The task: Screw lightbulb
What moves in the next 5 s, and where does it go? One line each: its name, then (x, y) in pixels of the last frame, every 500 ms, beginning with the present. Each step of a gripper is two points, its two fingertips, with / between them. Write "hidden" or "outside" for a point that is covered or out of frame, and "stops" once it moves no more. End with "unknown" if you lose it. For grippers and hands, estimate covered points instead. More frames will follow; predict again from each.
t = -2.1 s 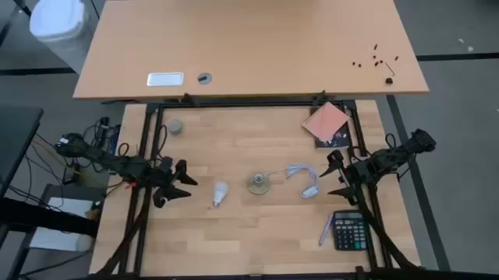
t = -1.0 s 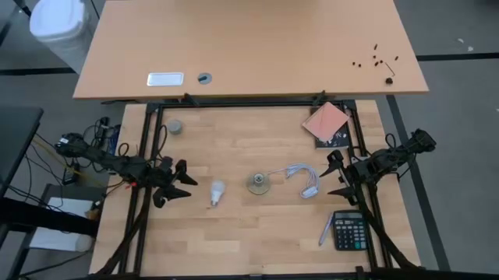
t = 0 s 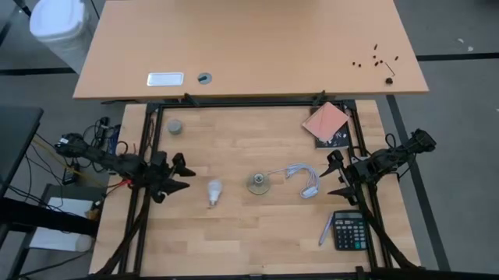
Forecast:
robot's left gripper: (195, 175)/(189, 185) (195, 167)/(191, 177) (198, 163)/(195, 173) (203, 166)/(201, 177) (204, 169)/(204, 181) (209, 176)/(211, 187) (212, 182)/(215, 193) (208, 190)/(211, 199) (198, 191)/(204, 197) (202, 191)/(204, 193) (209, 195)/(209, 196)
robot's right gripper: (328, 193)/(320, 176) (328, 193)/(320, 176) (344, 182)/(333, 165) (334, 175)/(324, 161) (315, 179)/(310, 164) (285, 182)/(280, 165) (264, 181)/(258, 166) (258, 193)/(251, 178) (254, 197)/(247, 182) (253, 194)/(246, 179) (251, 189)/(244, 173)

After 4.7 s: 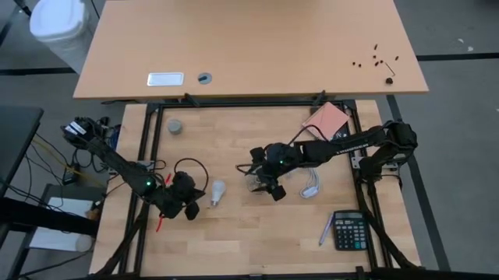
white light bulb: (218, 192) (214, 192) (219, 195) (224, 199) (228, 204) (228, 217) (222, 232) (211, 239) (204, 241) (208, 238) (215, 232)
robot's left gripper: (206, 193)/(206, 194) (209, 198)/(209, 198) (209, 189)/(209, 189) (218, 187)/(218, 187) (223, 196)/(223, 196) (224, 203)/(224, 203) (224, 205)/(224, 205) (198, 237)/(198, 237) (193, 246)/(193, 246) (204, 242)/(204, 242) (212, 236)/(212, 236)
robot's right gripper: (252, 191)/(245, 176) (252, 194)/(245, 178) (250, 206)/(243, 191) (250, 214)/(243, 200) (246, 219)/(238, 204) (243, 228)/(237, 213) (239, 220)/(235, 204) (243, 226)/(239, 210) (245, 230)/(240, 214) (245, 230)/(240, 213) (241, 230)/(237, 213)

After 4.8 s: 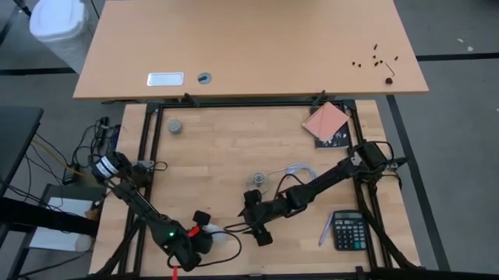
white light bulb: (214, 234) (216, 228) (218, 222) (218, 218) (218, 220) (219, 226) (221, 230) (225, 228) (229, 228) (234, 229) (236, 225)
robot's left gripper: (209, 238)/(209, 238) (213, 234)/(213, 234) (218, 228)/(218, 228) (211, 228)/(211, 228) (206, 220)/(207, 229) (213, 221)/(213, 233) (215, 223)/(215, 231) (217, 222)/(217, 229) (222, 222)/(222, 232) (227, 222)/(228, 232) (230, 221)/(231, 229)
robot's right gripper: (242, 233)/(238, 216) (239, 228)/(236, 211) (241, 229)/(238, 212) (239, 223)/(236, 207) (239, 223)/(236, 206) (241, 225)/(238, 208) (244, 228)/(240, 212) (242, 230)/(237, 213) (242, 232)/(237, 213) (244, 236)/(239, 218) (248, 234)/(243, 216)

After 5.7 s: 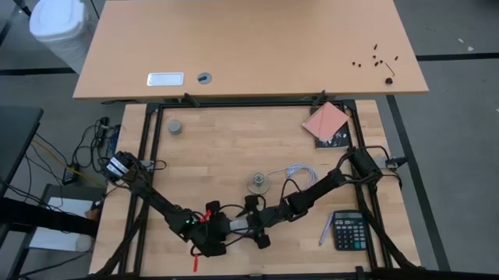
white light bulb: (238, 225) (240, 223) (240, 222) (240, 221) (246, 205) (252, 189) (257, 178) (260, 175) stops
robot's left gripper: (232, 222)/(233, 230) (237, 219)/(239, 227) (237, 218)/(239, 226) (237, 216)/(239, 227) (233, 208)/(236, 219) (243, 191)/(246, 202) (248, 181)/(252, 191) (255, 179)/(260, 188) (258, 172)/(263, 181) stops
robot's right gripper: (240, 235)/(236, 216) (240, 229)/(236, 211) (239, 228)/(235, 215) (238, 228)/(235, 214) (242, 217)/(239, 203) (248, 194)/(246, 179) (251, 184)/(250, 169) (253, 182)/(252, 168) (254, 185)/(252, 170) (255, 182)/(253, 168) (257, 182)/(255, 168)

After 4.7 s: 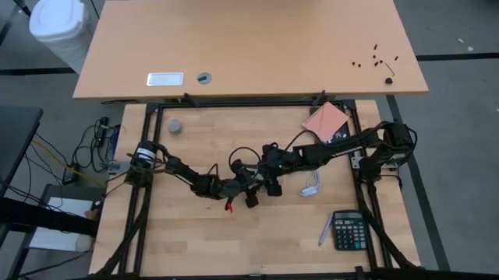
robot's right gripper: (256, 182)/(255, 168) (257, 182)/(256, 168) (257, 182)/(256, 168) (256, 183)/(255, 169) (261, 183)/(260, 169) (267, 184)/(265, 169) (262, 184)/(261, 168) (261, 185)/(260, 167) (258, 187)/(256, 169) (256, 183)/(255, 168) (257, 178)/(256, 163)

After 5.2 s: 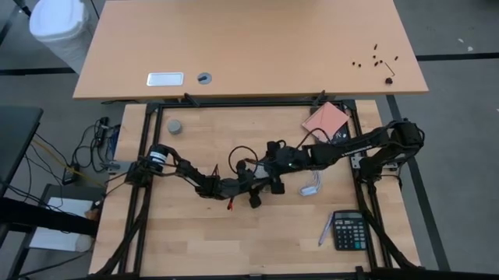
robot's right gripper: (257, 179)/(256, 164) (259, 179)/(259, 165) (261, 178)/(261, 164) (263, 183)/(261, 168) (263, 181)/(263, 167) (262, 180)/(266, 166) (262, 176)/(267, 165) (262, 178)/(268, 165) (261, 187)/(265, 168) (268, 184)/(271, 166) (273, 186)/(273, 167)

